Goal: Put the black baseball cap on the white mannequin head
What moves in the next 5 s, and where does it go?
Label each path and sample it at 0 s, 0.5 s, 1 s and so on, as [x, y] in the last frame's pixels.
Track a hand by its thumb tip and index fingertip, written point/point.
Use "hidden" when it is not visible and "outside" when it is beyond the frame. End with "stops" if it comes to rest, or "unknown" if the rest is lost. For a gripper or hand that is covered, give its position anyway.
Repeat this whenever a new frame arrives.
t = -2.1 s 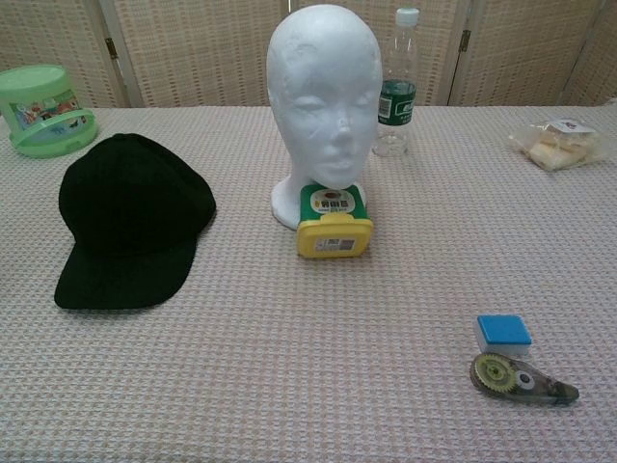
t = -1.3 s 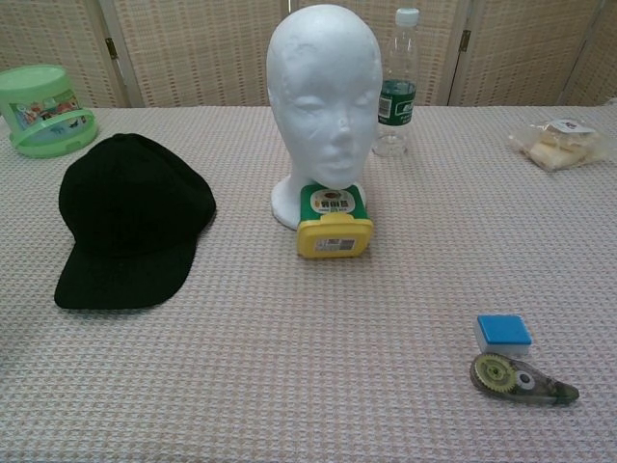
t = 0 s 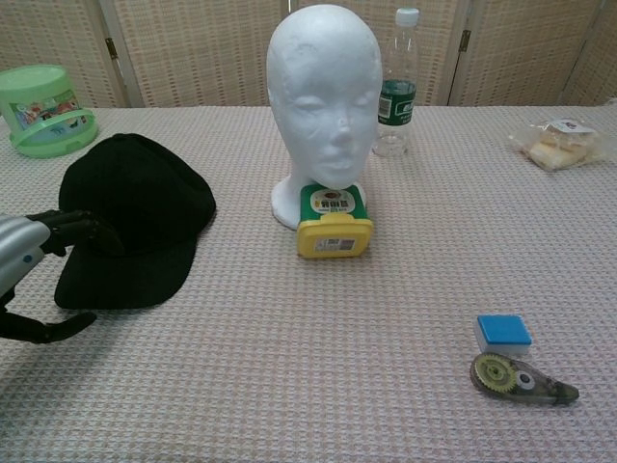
black baseball cap: [132, 221] [132, 221] [132, 221] [132, 221] [132, 219] [133, 216] [133, 216] [137, 211] [130, 199] [115, 177] [92, 149]
left robot hand: [94, 316]/[121, 249] [108, 327]/[131, 262] [108, 327]/[128, 262] [112, 325]/[131, 262] [111, 313]/[124, 265] [108, 298]/[114, 269] [101, 297]/[106, 267] [100, 288]/[105, 266] [87, 269]/[88, 248] [59, 232]/[54, 215] [28, 192]/[18, 175]

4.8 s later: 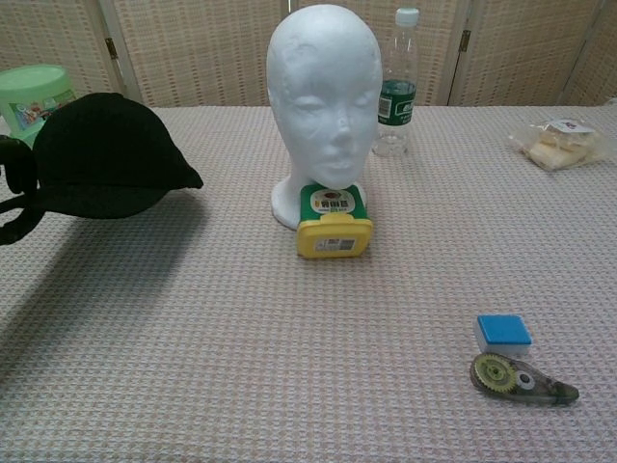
black baseball cap: [104, 160] [71, 117] [64, 41] [108, 2] [167, 0] [190, 0] [241, 0] [233, 0] [295, 0] [305, 0] [310, 10]
left robot hand: [40, 206]/[31, 189] [12, 172]/[0, 154] outside outside outside outside outside outside outside outside [283, 17]/[290, 2]

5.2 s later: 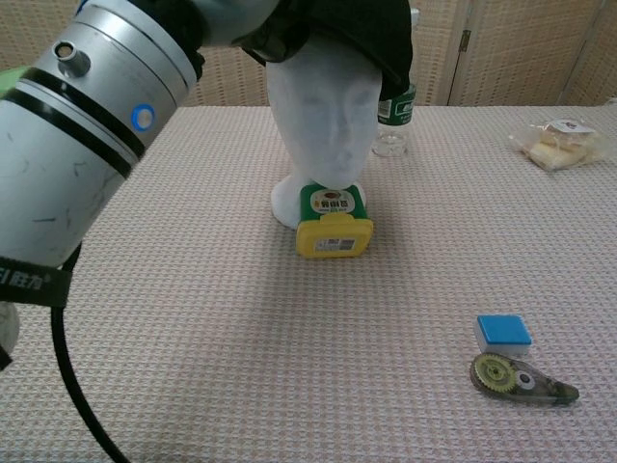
black baseball cap: [320, 21] [318, 41] [320, 55] [322, 60] stops
left robot hand: [302, 32]/[310, 4] [286, 66]/[300, 34] [266, 75]/[298, 22] [223, 98]/[256, 42] [191, 116]/[221, 53] [163, 132]/[192, 58] [96, 163]/[116, 74] [60, 184]/[82, 93] outside outside outside

